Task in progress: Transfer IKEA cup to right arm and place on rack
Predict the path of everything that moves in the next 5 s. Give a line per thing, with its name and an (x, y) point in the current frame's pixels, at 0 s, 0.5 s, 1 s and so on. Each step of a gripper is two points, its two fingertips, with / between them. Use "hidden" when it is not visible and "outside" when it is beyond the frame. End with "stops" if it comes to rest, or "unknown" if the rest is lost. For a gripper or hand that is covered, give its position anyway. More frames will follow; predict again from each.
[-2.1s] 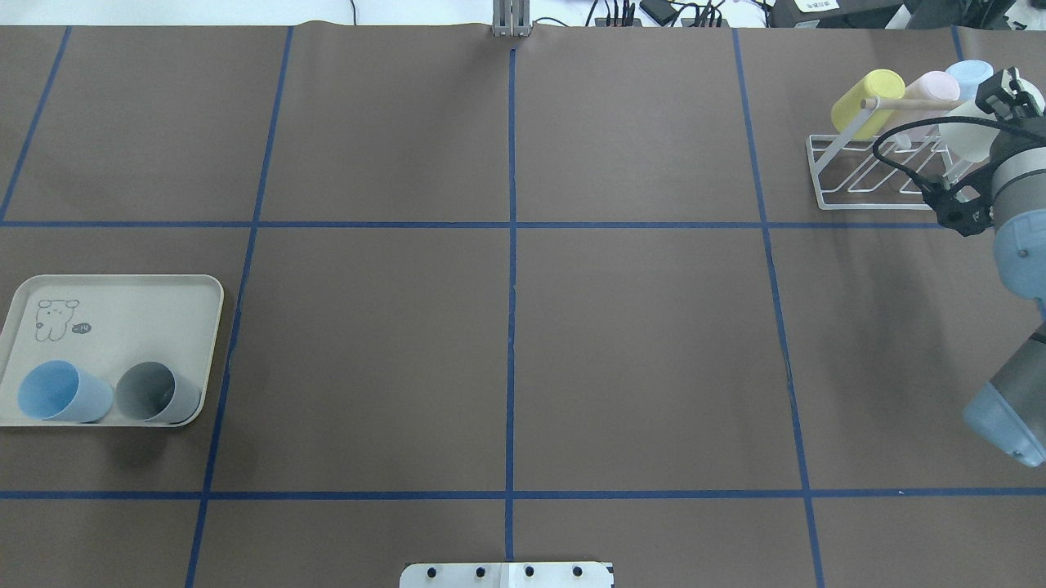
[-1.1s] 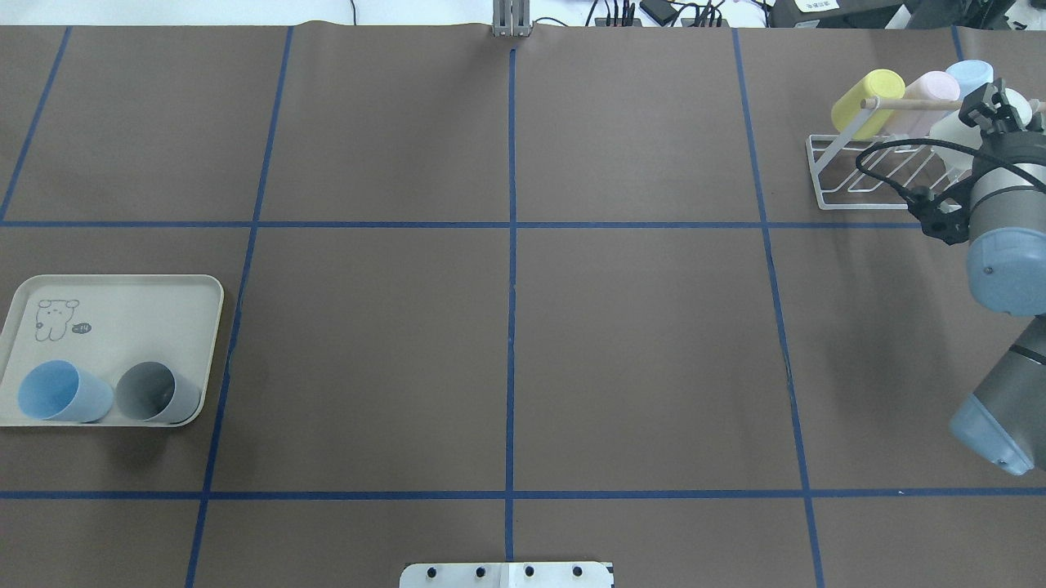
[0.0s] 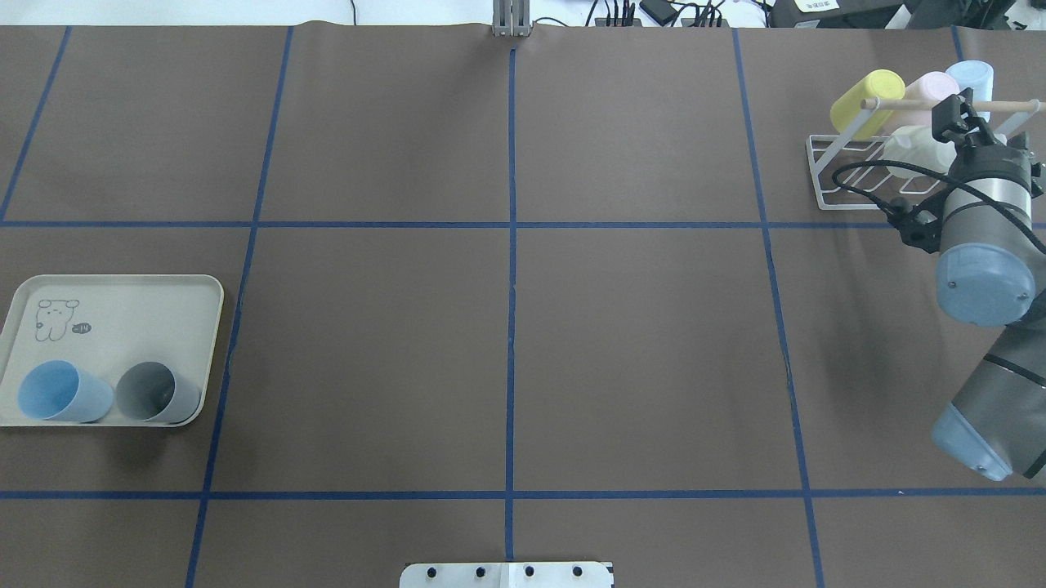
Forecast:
light blue cup: (64, 392) (64, 392) (64, 392) (64, 392) (64, 392) (64, 392) (63, 392) (61, 388) (34, 339) (108, 288) (187, 238)
robot's left gripper: outside outside outside outside/(47, 251) (20, 310)/(76, 326) outside/(53, 366) (21, 373)/(62, 387) (32, 380)/(33, 380) outside (55, 287)/(56, 287) (148, 231)/(149, 231)
robot's right gripper: (1014, 133)/(963, 93) (951, 141)/(924, 90) (853, 184)/(877, 120) (769, 217)/(816, 163) (757, 237)/(804, 185) (756, 235)/(805, 183) (755, 236)/(804, 184) (753, 236)/(801, 183) (709, 234)/(754, 180) (580, 265)/(615, 205) (526, 316)/(557, 252)

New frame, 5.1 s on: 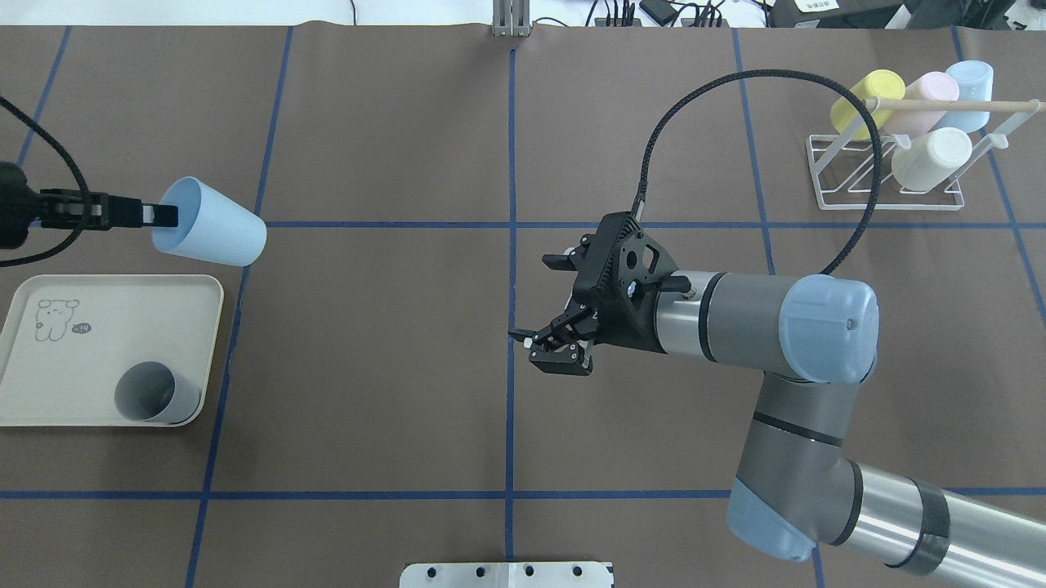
light blue cup: (209, 224) (282, 255) (356, 287) (395, 305) (401, 310) (406, 314) (409, 318) (413, 318) (417, 317) (418, 318) (444, 290)
robot's left gripper: (172, 220)/(173, 220) (279, 227)/(280, 227) (343, 278)/(344, 278) (368, 296)/(368, 296) (373, 301)/(374, 301) (376, 306)/(377, 306) (379, 311)/(380, 311) (382, 313)/(383, 313) (383, 314)/(383, 314) (385, 314)/(386, 314) (354, 300)/(389, 304)
robot's right gripper: (515, 331)/(545, 265) (470, 361)/(499, 290) (446, 368)/(474, 295) (447, 369)/(472, 294) (443, 370)/(468, 293) (434, 369)/(460, 291) (427, 369)/(453, 290) (424, 365)/(448, 292) (422, 362)/(443, 298) (424, 360)/(442, 303) (432, 352)/(450, 296)

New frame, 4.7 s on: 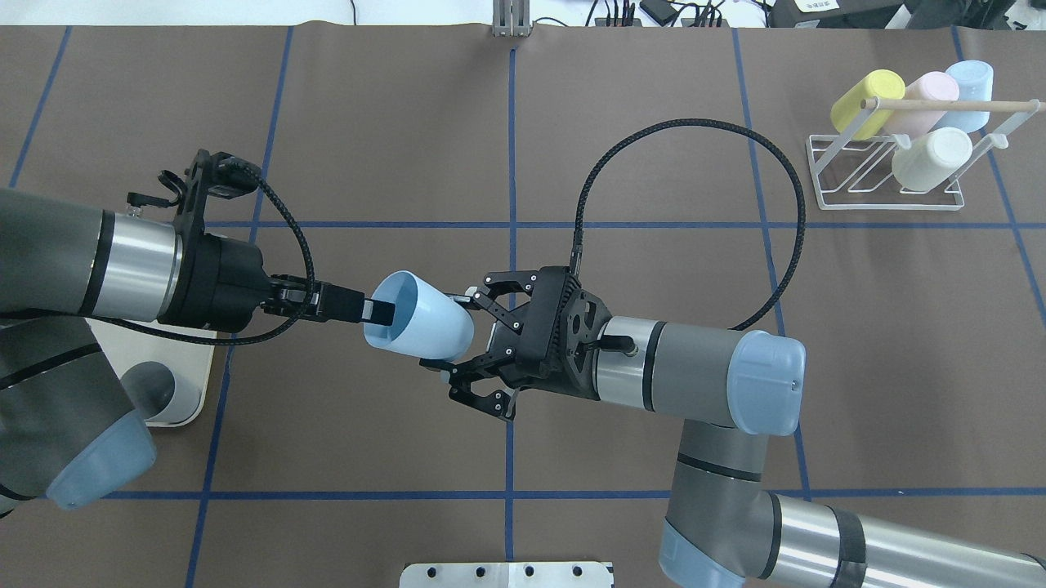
light blue cup: (418, 319) (464, 267) (513, 213) (643, 123) (788, 82) hidden hidden (938, 102) (933, 114) (927, 125) (921, 134)
robot's left gripper: (378, 312)/(393, 314) (323, 274)/(368, 276) (177, 222)/(229, 236) outside/(14, 220) outside stops
robot's right gripper: (425, 360)/(444, 303) (445, 329)/(465, 276) (525, 250)/(544, 199) (662, 152)/(670, 96) (848, 92)/(832, 35) (974, 92)/(946, 42) (972, 101)/(946, 55) (960, 118)/(934, 76) (961, 134)/(934, 93) (954, 144)/(927, 103) (948, 150)/(921, 111)

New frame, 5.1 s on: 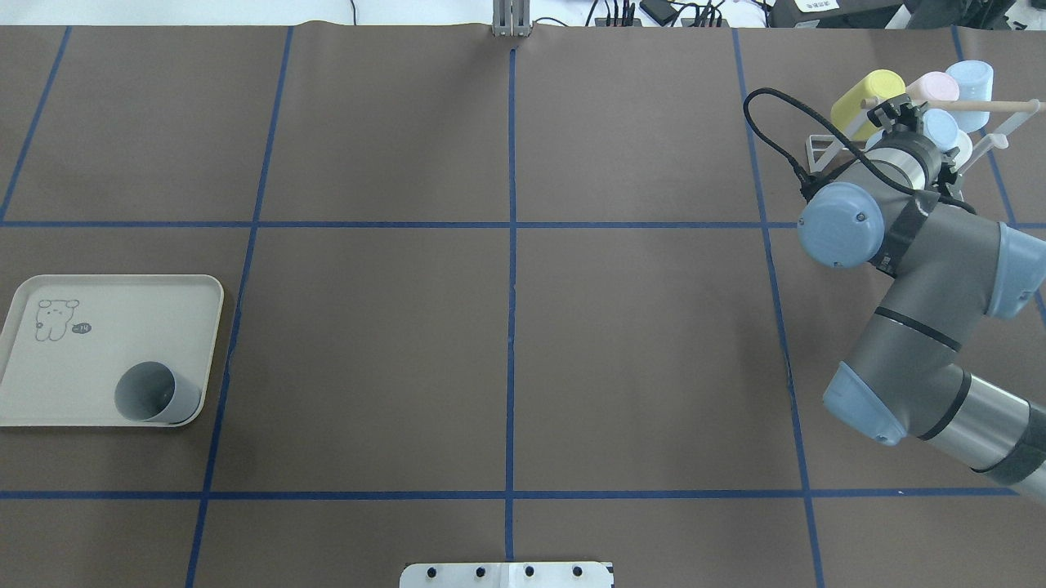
light blue cup: (918, 136) (895, 155) (889, 165) (889, 165) hidden hidden hidden hidden hidden (889, 165) (889, 165)
grey cup: (155, 394) (155, 394) (155, 394) (155, 394) (155, 394) (155, 394) (152, 384) (147, 371) (157, 345) (215, 273) (337, 232)
robot's left gripper: outside outside outside (8, 220)/(72, 236) (90, 307)/(152, 315) (96, 361)/(159, 369) (102, 377)/(147, 383) (128, 383)/(131, 384) (101, 336)/(103, 336) (158, 264)/(159, 264) (296, 219)/(298, 219)
robot's right gripper: (945, 152)/(917, 113) (940, 164)/(901, 111) (870, 153)/(847, 91) (767, 188)/(785, 120) (680, 205)/(727, 151) (671, 206)/(720, 154) (671, 207)/(720, 155) (669, 207)/(718, 155) (653, 213)/(700, 160) (591, 228)/(632, 175) (555, 271)/(589, 214)

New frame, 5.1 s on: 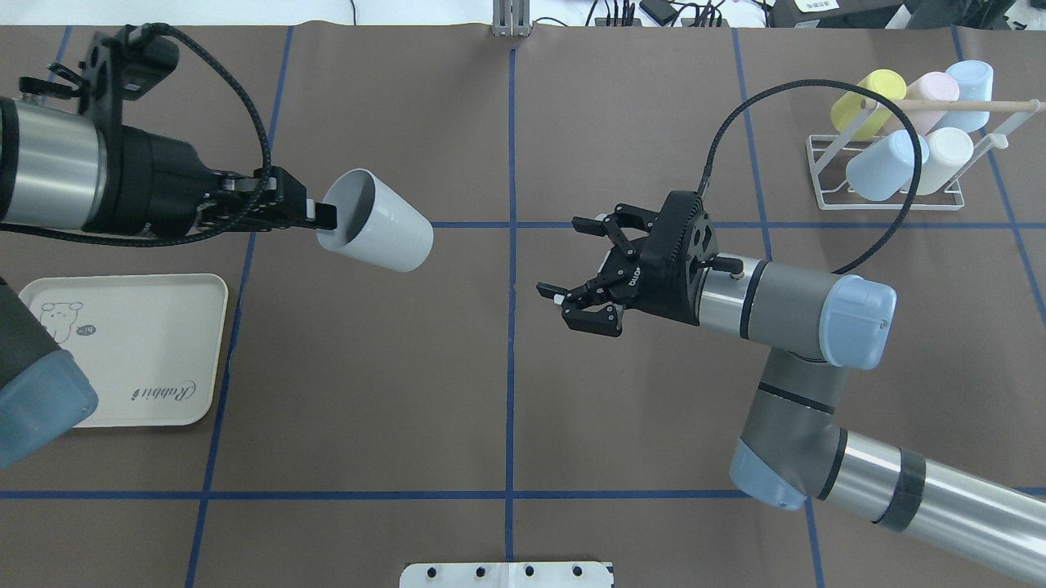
grey cup: (374, 222) (401, 234) (427, 247) (453, 259) (458, 265) (460, 271) (462, 274) (464, 277) (490, 262) (544, 222) (657, 167)
robot's left gripper: (328, 218)/(329, 218) (397, 231)/(398, 231) (401, 239)/(402, 239) (412, 255)/(413, 255) (417, 263)/(418, 263) (419, 268)/(421, 268) (422, 272)/(423, 272) (411, 274)/(434, 269) (359, 245)/(417, 232) (205, 209)/(266, 216) outside/(19, 194)
robot's right gripper: (539, 285)/(571, 225) (470, 324)/(501, 258) (466, 321)/(498, 253) (470, 315)/(498, 241) (466, 318)/(495, 242) (462, 323)/(490, 246) (461, 321)/(487, 249) (461, 318)/(481, 262) (477, 313)/(496, 259) (555, 244)/(573, 195) (723, 173)/(733, 120)

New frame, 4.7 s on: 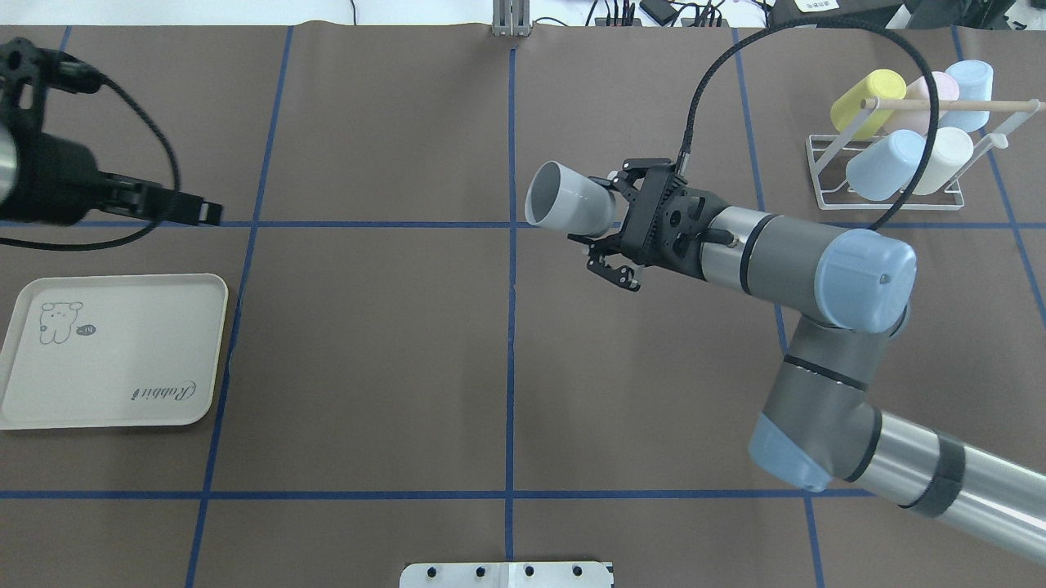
grey cup: (570, 201) (742, 144) (987, 107) (1011, 116) (1033, 124) (1030, 129) (1021, 136) (1013, 141) (1002, 148) (990, 150) (986, 149)
robot's left gripper: (94, 190)/(157, 212) outside outside stops
robot's right gripper: (614, 213)/(629, 163) (823, 148)/(826, 95) (1037, 108)/(1015, 64) outside outside outside outside/(1044, 96) outside/(1037, 97) outside/(1024, 106) outside/(1011, 106) outside/(997, 83)

